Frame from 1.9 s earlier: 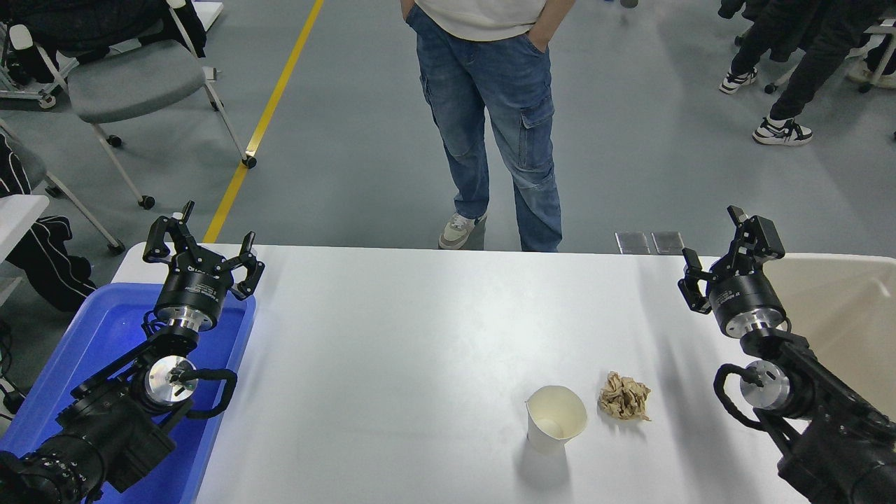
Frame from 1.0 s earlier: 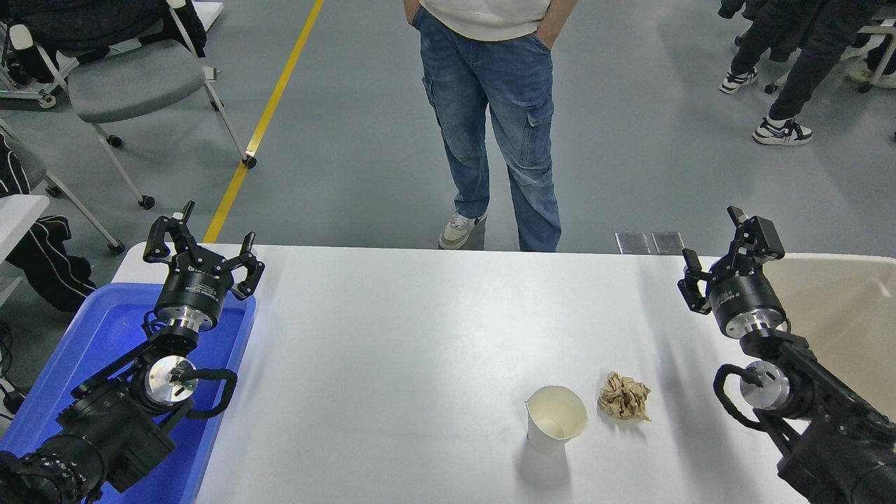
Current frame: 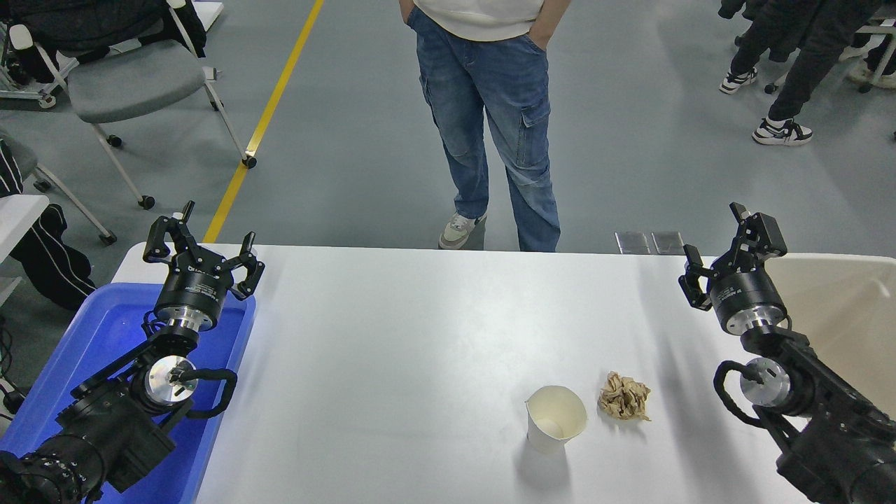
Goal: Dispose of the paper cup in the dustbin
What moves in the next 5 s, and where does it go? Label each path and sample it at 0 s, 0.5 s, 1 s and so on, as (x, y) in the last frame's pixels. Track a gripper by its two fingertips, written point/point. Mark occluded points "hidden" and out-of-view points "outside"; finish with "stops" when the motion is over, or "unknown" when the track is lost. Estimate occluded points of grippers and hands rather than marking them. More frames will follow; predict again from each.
white paper cup: (556, 419) (556, 419) (556, 419) (556, 419) (556, 419) (556, 419) (556, 419) (559, 412) (571, 364) (584, 305) (635, 245)
robot's right gripper: (738, 200)/(693, 238) (739, 170)/(692, 214) (669, 170)/(662, 221) (558, 317)/(595, 326) (547, 390)/(583, 358) (551, 414)/(580, 376) (557, 400)/(557, 400) (566, 401)/(566, 401) (572, 361)/(572, 361) (595, 290)/(595, 290) (613, 254)/(613, 254)

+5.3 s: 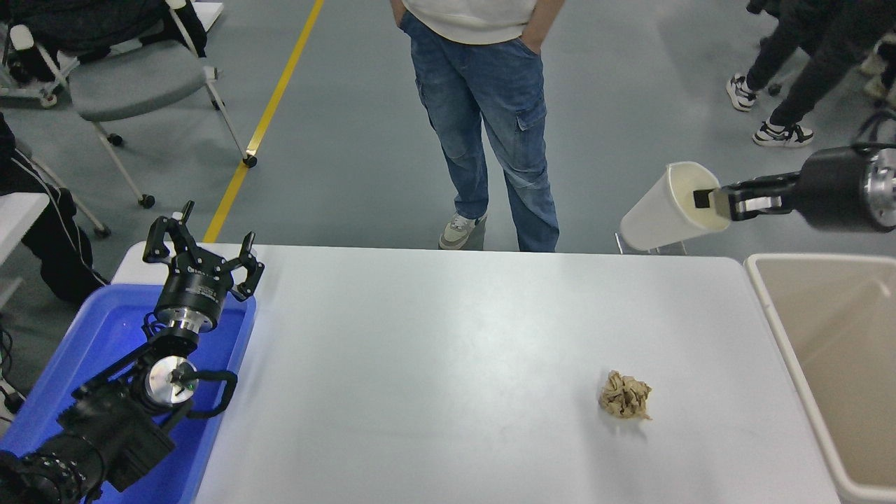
white paper cup: (675, 207) (819, 181) (890, 178) hidden (892, 341) (890, 349) (893, 345) (895, 341) (895, 345) (889, 351) (883, 353)
robot's right gripper: (673, 208)/(673, 208) (844, 176)/(844, 176) outside outside outside outside outside outside outside outside outside

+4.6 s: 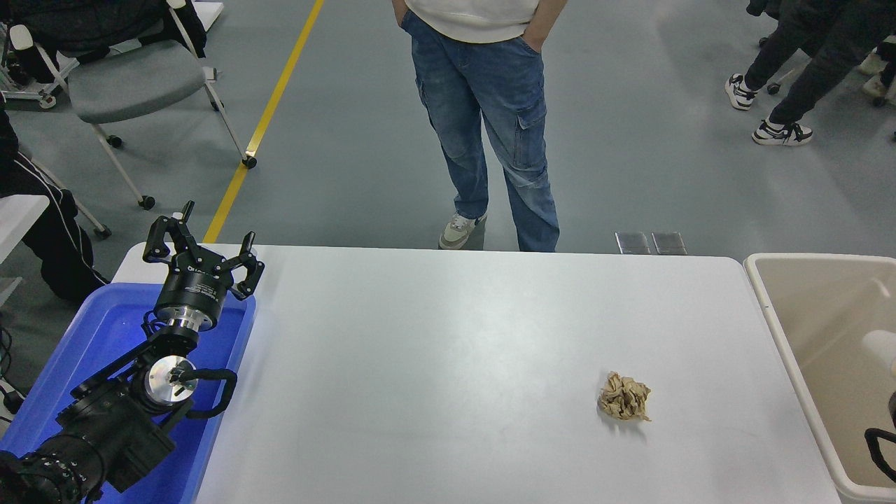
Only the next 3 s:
robot's right gripper: outside outside outside outside outside/(885, 361) (891, 199)/(832, 241) (804, 181)/(748, 222)

